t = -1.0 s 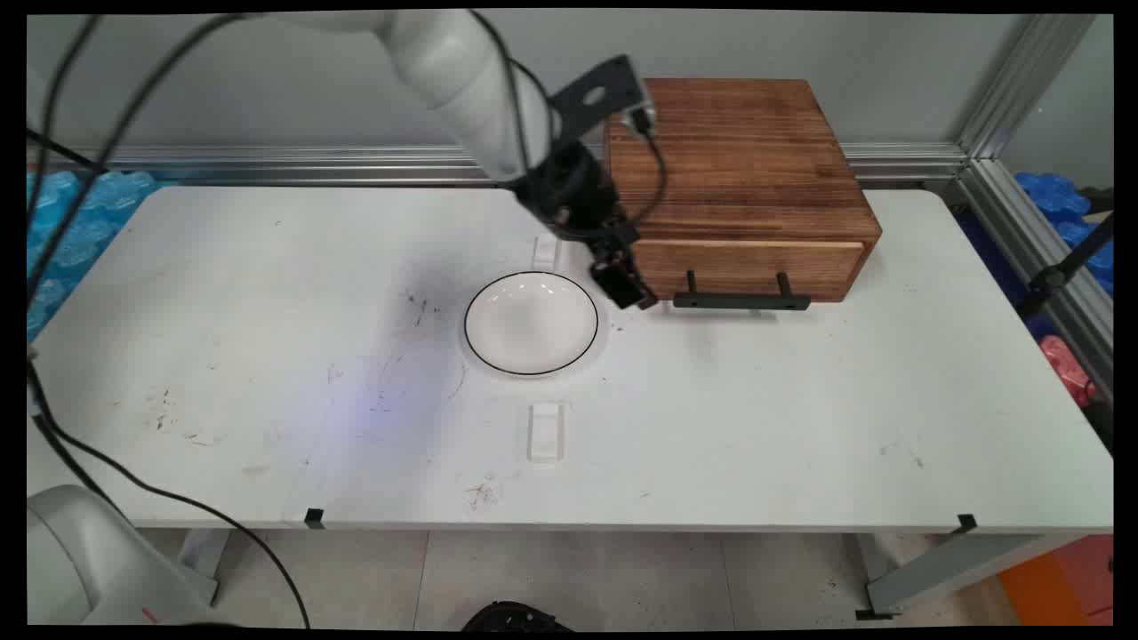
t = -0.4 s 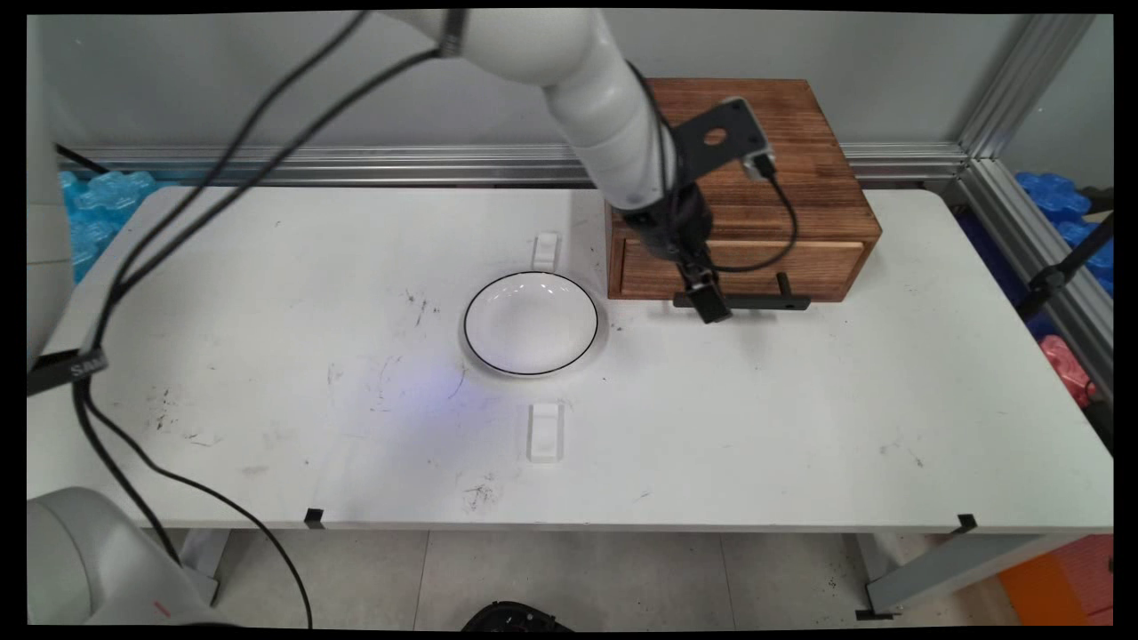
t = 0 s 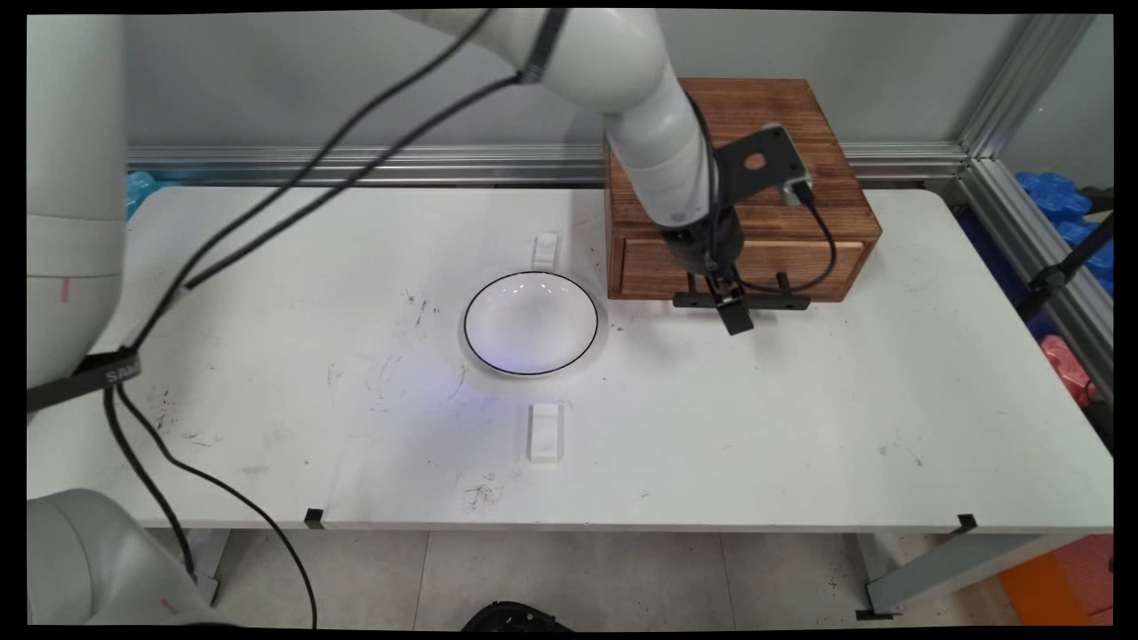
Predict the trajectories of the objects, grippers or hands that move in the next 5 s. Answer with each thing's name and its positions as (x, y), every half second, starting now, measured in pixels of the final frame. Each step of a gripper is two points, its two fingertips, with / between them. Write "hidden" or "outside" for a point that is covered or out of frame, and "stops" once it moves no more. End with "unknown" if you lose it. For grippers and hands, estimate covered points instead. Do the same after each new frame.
wooden drawer with black handle: (740, 261) (740, 261) (740, 261) (741, 266) (745, 278) (750, 293) (754, 308) (759, 320) (764, 333) (769, 347) (773, 359)
metal table knife: hidden hidden hidden hidden hidden (736, 276) (738, 289) (743, 308) (746, 329) (749, 350) (752, 366)
robot gripper: (722, 284)/(740, 331) (735, 289)/(753, 345) (740, 295)/(756, 359) (743, 303)/(759, 371) (745, 321)/(761, 392) (750, 349)/(766, 425) (754, 377)/(771, 458) (757, 403)/(775, 489) (760, 431)/(777, 522) (763, 460)/(781, 557) (766, 484)/(786, 585)

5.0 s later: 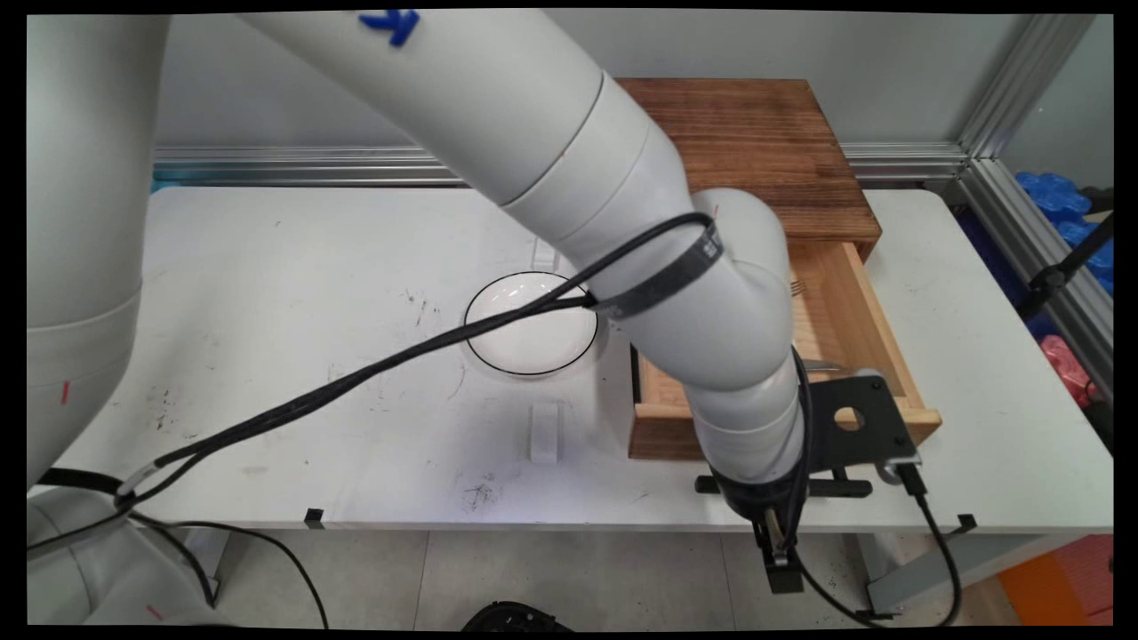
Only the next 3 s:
wooden drawer with black handle: (773, 359) (775, 365) (777, 371) (779, 376) stops
metal table knife: (752, 366) (754, 375) (754, 382) (757, 390) (758, 395) stops
metal fork: (727, 293) (730, 301) (731, 309) (733, 316) (734, 320) stops
robot gripper: (766, 484)/(786, 585) (769, 495)/(789, 601) (770, 507)/(790, 614) (773, 519)/(793, 627) (773, 525)/(793, 633) stops

